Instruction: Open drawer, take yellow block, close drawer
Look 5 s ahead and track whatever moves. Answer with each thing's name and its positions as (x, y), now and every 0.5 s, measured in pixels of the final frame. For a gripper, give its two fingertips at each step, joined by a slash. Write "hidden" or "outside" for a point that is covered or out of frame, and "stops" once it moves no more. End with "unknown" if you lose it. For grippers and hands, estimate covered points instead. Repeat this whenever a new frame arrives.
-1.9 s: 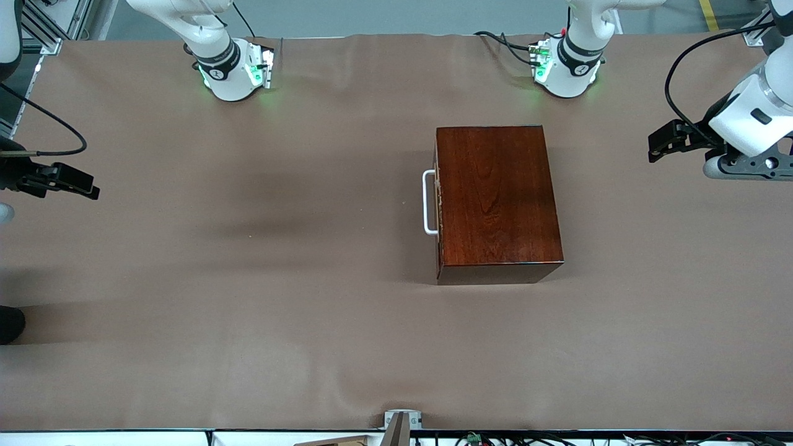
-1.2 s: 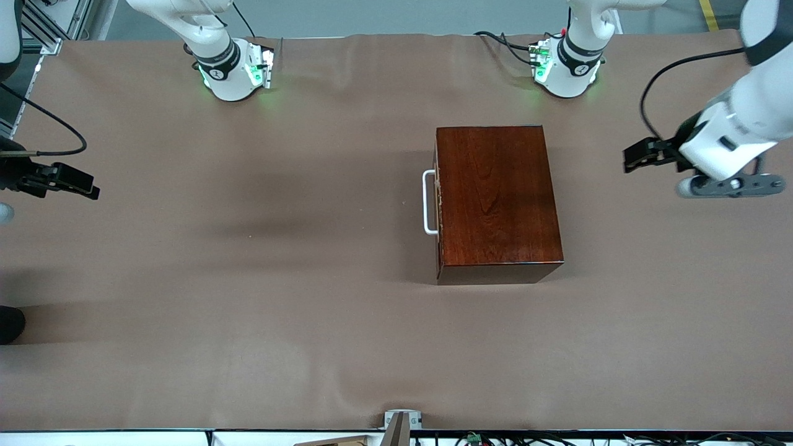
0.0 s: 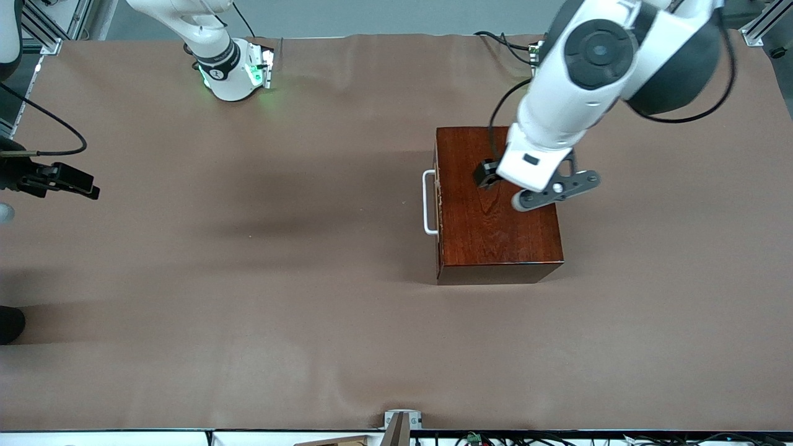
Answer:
wooden drawer with white handle: (488, 204) (488, 204) (488, 204) (488, 204) (488, 204) (488, 204) (488, 204) (485, 204) (473, 204) (462, 204) (452, 204)
robot's left gripper: (487, 185)/(530, 172) (432, 186)/(474, 173) (383, 190)/(423, 180) (371, 192)/(409, 185) (382, 193)/(417, 189) (397, 195)/(430, 190) (399, 203)/(431, 197) (390, 210)/(423, 203) (375, 215)/(408, 206) (369, 218)/(402, 208) (354, 216)/(388, 207)

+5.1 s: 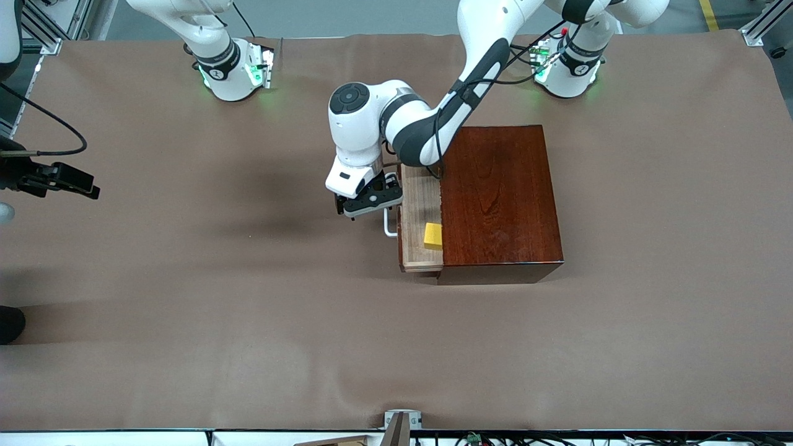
robot's left gripper: (353, 217)/(387, 207) (350, 218)/(384, 208) (346, 217)/(380, 208) (331, 207)/(366, 201) (337, 226)/(374, 218) (442, 282)/(476, 259) (523, 295)/(555, 268) (583, 286)/(619, 262) (630, 266)/(670, 247) (658, 243)/(704, 231) (670, 227)/(718, 219)
robot's right gripper: (47, 192)/(96, 194) (47, 192)/(96, 194) (47, 192)/(96, 194) (47, 192)/(96, 194) (46, 192)/(95, 194) (58, 193)/(107, 194) (172, 171)/(207, 194) (322, 166)/(339, 201) (386, 189)/(395, 224) (407, 207)/(414, 241) (415, 211)/(420, 244)

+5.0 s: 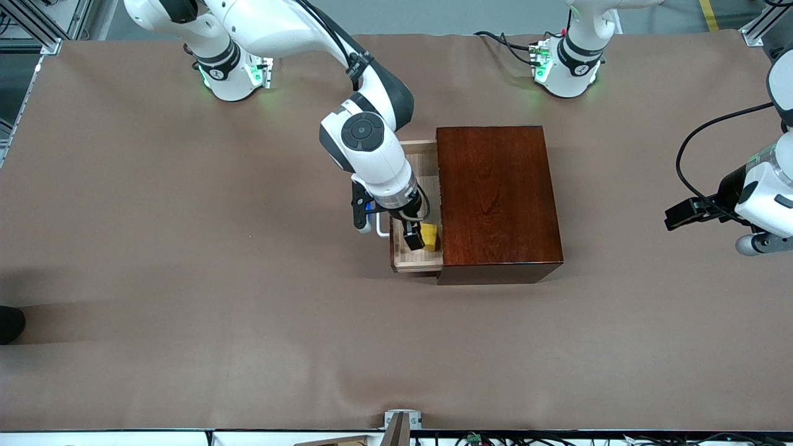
yellow block: (426, 237) (426, 237) (424, 233) (395, 215) (307, 215) (224, 246) (202, 259) (217, 262) (227, 264) stops
robot's left gripper: (670, 226)/(718, 219) (669, 225)/(717, 218) (669, 225)/(717, 218) (671, 222)/(720, 215) (667, 189)/(717, 183) (620, 183)/(667, 176) (524, 198)/(565, 181) (428, 208)/(462, 185) (370, 212)/(395, 184) (363, 214)/(371, 181) (373, 217)/(372, 184)
robot's right gripper: (416, 212)/(420, 245) (418, 219)/(422, 251) (424, 223)/(427, 243) (400, 204)/(403, 227) (280, 209)/(296, 228) (176, 243)/(196, 251) (195, 265)/(215, 267) (210, 264)/(228, 263) (215, 265)/(234, 264) (183, 260)/(216, 259) (87, 228)/(128, 228)

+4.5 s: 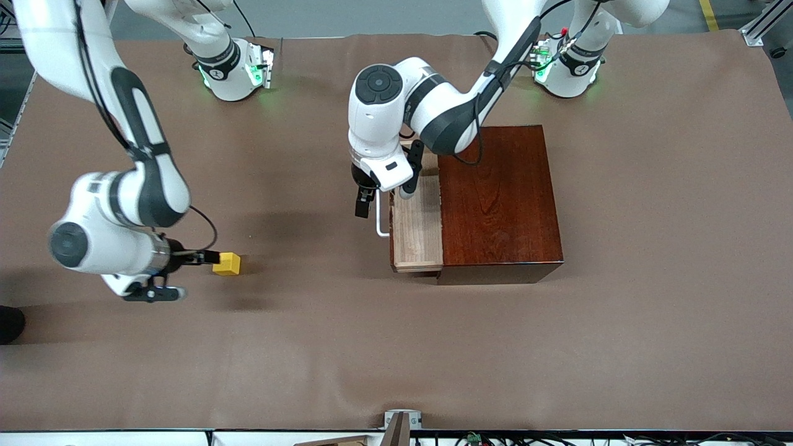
wooden drawer with white handle: (442, 204) (442, 204) (444, 204) (448, 204) (459, 204) (471, 204) (482, 204) stops
robot's left gripper: (363, 214)/(371, 181) (373, 217)/(372, 184) (383, 214)/(384, 181) (387, 213)/(387, 181) (398, 214)/(399, 181) (417, 221)/(417, 189) (429, 223)/(428, 191) (437, 227)/(435, 195) (435, 229)/(433, 196) (443, 226)/(439, 190) (544, 267)/(530, 225)
robot's right gripper: (184, 260)/(217, 259) (88, 228)/(129, 229) (38, 190)/(85, 192) (36, 187)/(84, 188) (48, 189)/(96, 188) (44, 187)/(93, 186) stops

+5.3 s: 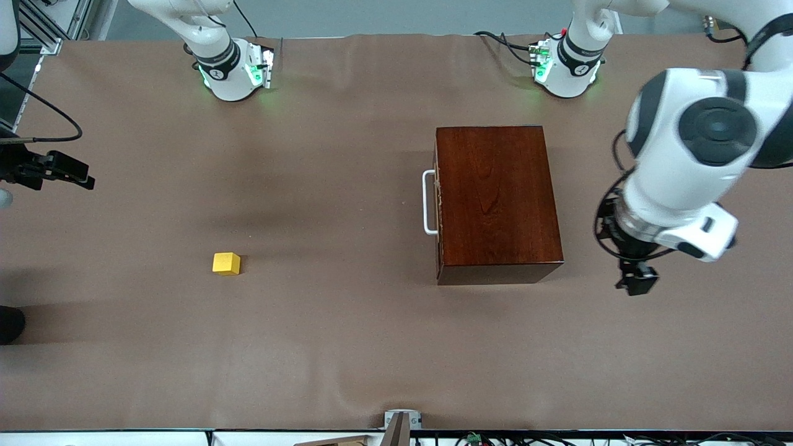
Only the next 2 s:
robot's left gripper: (618, 285)/(601, 240) (684, 263)/(672, 215) (683, 209)/(694, 168) (664, 180)/(703, 157) (660, 166)/(710, 161)

